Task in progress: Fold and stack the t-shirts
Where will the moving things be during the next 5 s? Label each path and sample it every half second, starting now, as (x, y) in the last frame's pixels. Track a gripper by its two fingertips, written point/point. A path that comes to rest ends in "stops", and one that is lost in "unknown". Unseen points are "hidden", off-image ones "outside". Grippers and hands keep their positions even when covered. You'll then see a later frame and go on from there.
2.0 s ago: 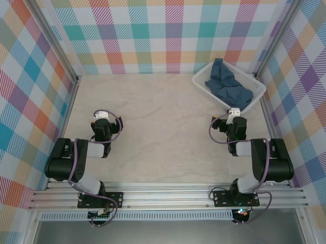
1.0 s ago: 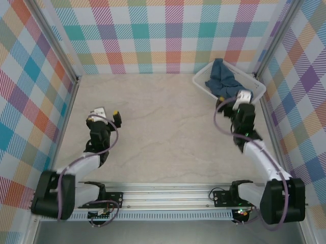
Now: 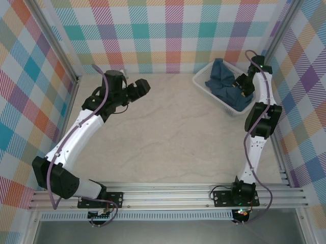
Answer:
blue t-shirt: (228, 86) (227, 81) (222, 51) (190, 93) (167, 134) (167, 134) (166, 132) (162, 132) (160, 133) (158, 135) (156, 131)
robot's left gripper: (134, 94)/(147, 86) (131, 94)/(143, 87) (130, 96)/(142, 89) (108, 105)/(122, 95) (116, 126)/(128, 120) (160, 158)/(174, 164) (180, 157)/(180, 157) (132, 132)/(132, 132) (110, 137)/(110, 137) (108, 137)/(108, 137) (108, 128)/(108, 128)
robot's right gripper: (235, 86)/(241, 93) (235, 91)/(235, 91) (241, 30)/(241, 31) (185, 29)/(185, 29) (165, 118)/(172, 121) (211, 136)/(220, 142) (213, 138)/(221, 144) (198, 141)/(207, 145) (181, 138)/(190, 142) (194, 147)/(204, 153) (196, 141)/(196, 141)

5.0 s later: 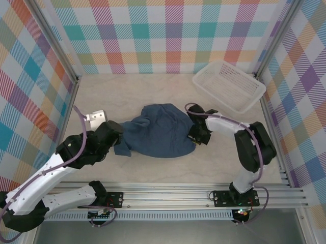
blue t-shirt: (157, 132) (145, 122) (147, 120) (144, 114) (142, 111) (142, 111) (141, 111) (141, 110) (141, 110) stops
robot's left gripper: (108, 129)/(108, 129) (78, 106)/(78, 106) (93, 62)/(93, 62) (102, 79)/(110, 72) (99, 147)/(106, 141) (98, 149)/(105, 144) (104, 147)/(104, 147) (113, 143)/(119, 140) (109, 134)/(109, 134) (117, 110)/(117, 110) (108, 123)/(116, 120)
robot's right gripper: (196, 142)/(196, 142) (219, 99)/(219, 99) (200, 73)/(200, 73) (182, 80)/(188, 84) (186, 131)/(191, 133) (186, 137)/(191, 139) (187, 138)/(192, 140) (186, 137)/(192, 140) (188, 137)/(193, 139) (189, 132)/(194, 134) (187, 133)/(192, 135)

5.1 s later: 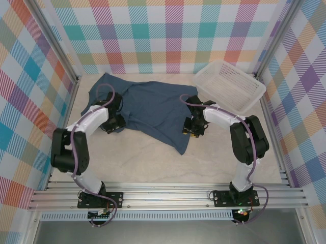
blue t-shirt: (143, 109) (143, 109) (143, 109) (142, 111) (141, 114) (148, 117) (149, 117) (150, 117) (151, 117) stops
white plastic basket: (230, 87) (230, 87) (230, 87) (230, 87) (230, 87) (230, 87) (236, 87) (243, 87) (247, 86) stops
robot's left gripper: (113, 130)/(121, 127) (116, 132)/(121, 131) (116, 131)/(117, 131) (103, 155)/(105, 154) (103, 146)/(108, 142) (120, 144)/(124, 142) (120, 138)/(126, 135) (117, 143)/(123, 139) (112, 145)/(117, 141) (123, 138)/(128, 134) (115, 142)/(123, 137)
robot's right gripper: (186, 133)/(191, 135) (187, 134)/(192, 136) (188, 135)/(193, 137) (185, 136)/(191, 138) (180, 134)/(185, 135) (196, 126)/(201, 129) (188, 97)/(195, 99) (206, 89)/(212, 92) (190, 99)/(197, 102) (192, 115)/(197, 117) (194, 108)/(202, 111)

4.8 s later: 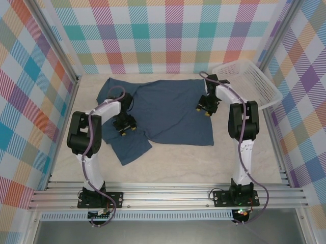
blue t-shirt: (152, 115) (152, 115) (152, 115) (152, 115) (152, 115) (151, 108) (148, 106) (144, 124) (147, 93) (143, 91) (144, 107)
robot's left gripper: (125, 133)/(132, 130) (119, 163)/(127, 158) (123, 166)/(129, 163) (122, 159)/(122, 159) (120, 158)/(120, 158) (117, 147)/(117, 147) (81, 105)/(81, 105) (54, 47)/(54, 46) (93, 40)/(93, 39) (52, 24)/(52, 24) (119, 160)/(120, 160)
robot's right gripper: (198, 111)/(204, 114) (194, 115)/(202, 119) (196, 129)/(204, 133) (206, 139)/(214, 143) (207, 141)/(214, 145) (206, 136)/(206, 136) (206, 90)/(207, 90) (220, 78)/(220, 78) (205, 58)/(205, 58) (226, 36)/(226, 36) (199, 130)/(199, 130)

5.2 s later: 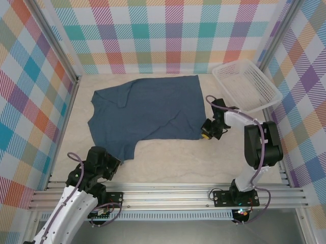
blue t-shirt: (146, 113) (155, 120) (150, 111) (145, 102) (150, 57) (154, 92) (157, 104) (159, 112) (161, 118) stops
robot's left gripper: (119, 163)/(119, 163) (102, 142)/(102, 142) (41, 29)/(41, 29) (84, 17)/(84, 17) outside (113, 92)/(114, 92) (128, 158)/(128, 158) (139, 159)/(139, 159) (119, 171)/(123, 166) (122, 120)/(125, 117) (120, 108)/(121, 107)
robot's right gripper: (204, 136)/(204, 136) (212, 132)/(212, 132) (226, 67)/(226, 67) (206, 57)/(206, 58) (230, 21)/(230, 21) (213, 90)/(214, 90) (213, 136)/(214, 136) (223, 144)/(223, 144) (225, 145)/(229, 148) (216, 125)/(223, 130) (205, 122)/(211, 126)

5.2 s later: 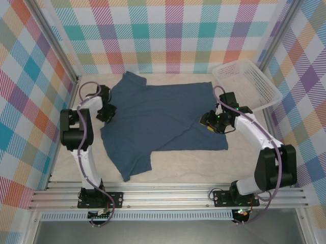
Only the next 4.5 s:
blue t-shirt: (159, 120) (152, 125) (152, 124) (153, 119) (152, 116) stops
robot's left gripper: (110, 120)/(111, 118) (102, 114)/(104, 111) (116, 107)/(118, 105) (118, 93)/(120, 89) (108, 108)/(113, 102) (111, 155)/(112, 153) (105, 143)/(108, 141) (108, 163)/(113, 159) (110, 174)/(114, 170) (114, 176)/(117, 173)
robot's right gripper: (201, 123)/(207, 127) (193, 122)/(199, 125) (194, 118)/(200, 121) (193, 108)/(198, 111) (198, 97)/(204, 101) (199, 128)/(204, 131) (200, 131)/(206, 134) (204, 132)/(210, 136) stops

